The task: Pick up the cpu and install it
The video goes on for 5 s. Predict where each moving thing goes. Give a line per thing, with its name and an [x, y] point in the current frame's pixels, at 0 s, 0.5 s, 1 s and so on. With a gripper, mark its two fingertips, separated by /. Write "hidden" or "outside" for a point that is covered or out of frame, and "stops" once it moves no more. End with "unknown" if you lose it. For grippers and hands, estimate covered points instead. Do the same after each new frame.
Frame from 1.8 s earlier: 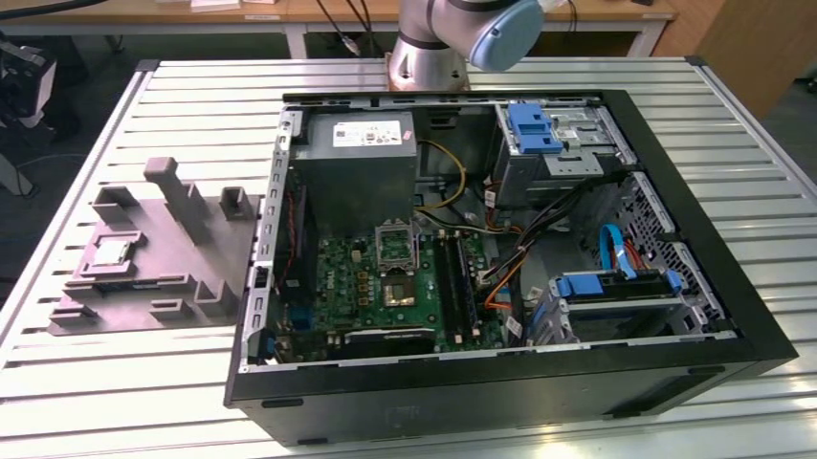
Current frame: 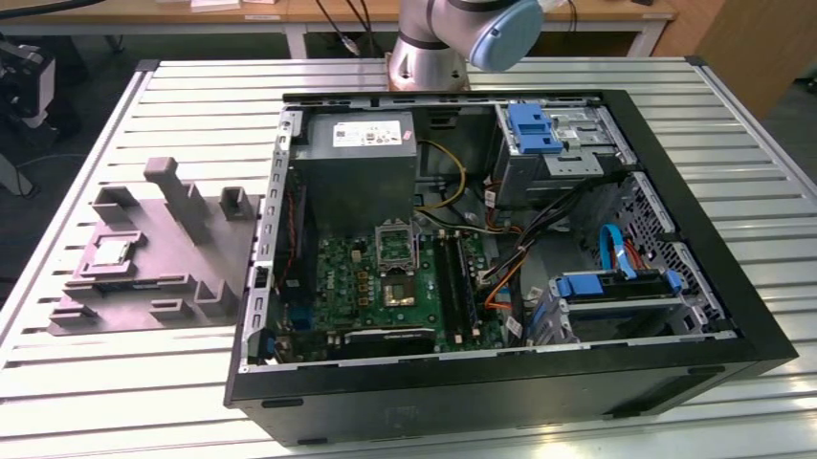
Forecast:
gripper: [51, 153]/[42, 153] [62, 152]/[30, 152] [70, 150]/[18, 150] [73, 148]/[12, 149] [73, 149]/[12, 149] [72, 149]/[11, 149] [73, 149]/[12, 149] [74, 150]/[13, 151] [76, 151]/[14, 154] [76, 151]/[13, 155] [68, 152]/[5, 156]

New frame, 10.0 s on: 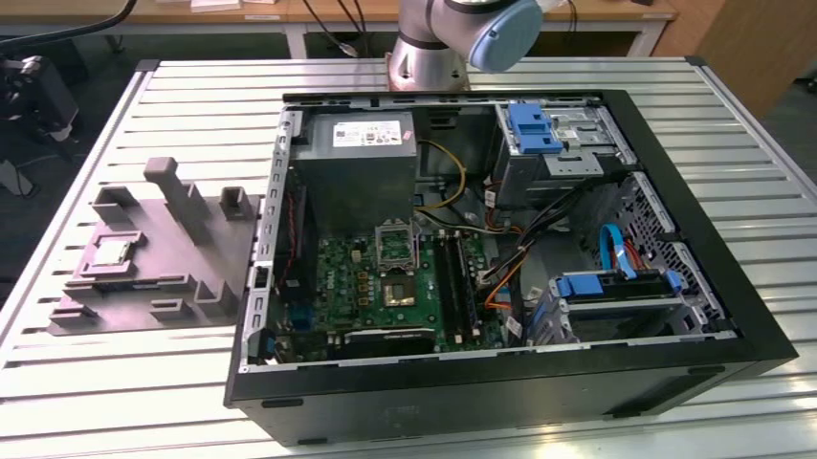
gripper: [72, 162]/[11, 166] [75, 165]/[14, 169] [75, 166]/[15, 169] [76, 167]/[16, 170] [77, 168]/[17, 171] [78, 169]/[19, 173] [79, 170]/[19, 174] [79, 171]/[20, 174] stops

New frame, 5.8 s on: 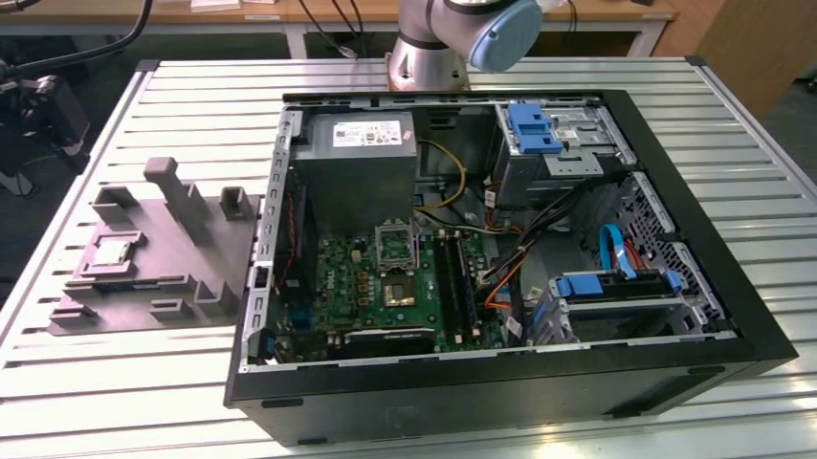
gripper: [85, 177]/[26, 181] [86, 178]/[27, 182] [87, 180]/[29, 183] [88, 181]/[30, 185] [89, 182]/[31, 185] [90, 183]/[32, 186] [91, 184]/[34, 188] [93, 186]/[36, 190] stops

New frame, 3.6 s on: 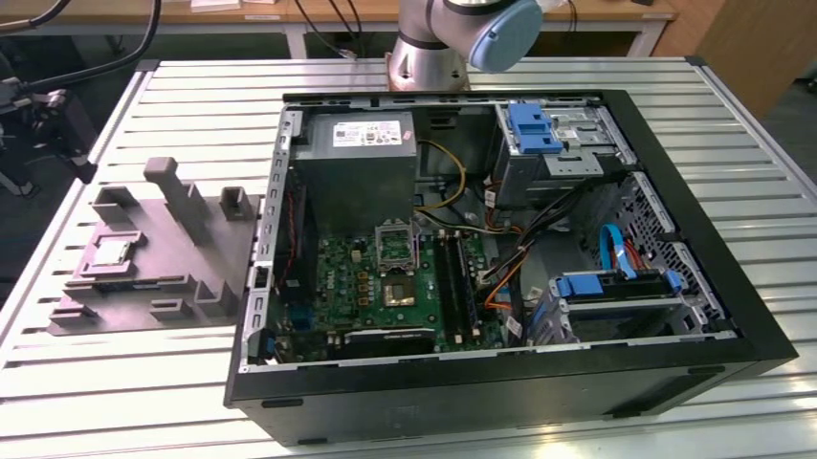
gripper: [93, 186]/[36, 190] [94, 188]/[38, 192] [95, 189]/[39, 193] [96, 190]/[40, 194] [97, 191]/[40, 195] [98, 192]/[42, 196] [98, 193]/[42, 196] [99, 193]/[43, 197] [102, 197]/[38, 201] [88, 205]/[57, 208] [88, 207]/[56, 209]

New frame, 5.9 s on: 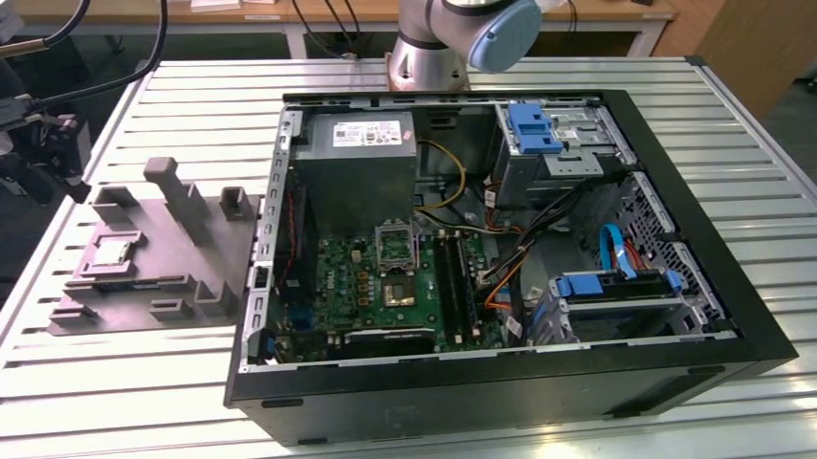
gripper: [88, 206]/[56, 208] [88, 206]/[56, 208] [89, 206]/[56, 208] [97, 203]/[43, 207] [100, 203]/[41, 207] [103, 206]/[45, 211] [105, 209]/[47, 214] [105, 210]/[47, 215] [106, 210]/[48, 215] [109, 210]/[52, 215] [112, 215]/[55, 220]

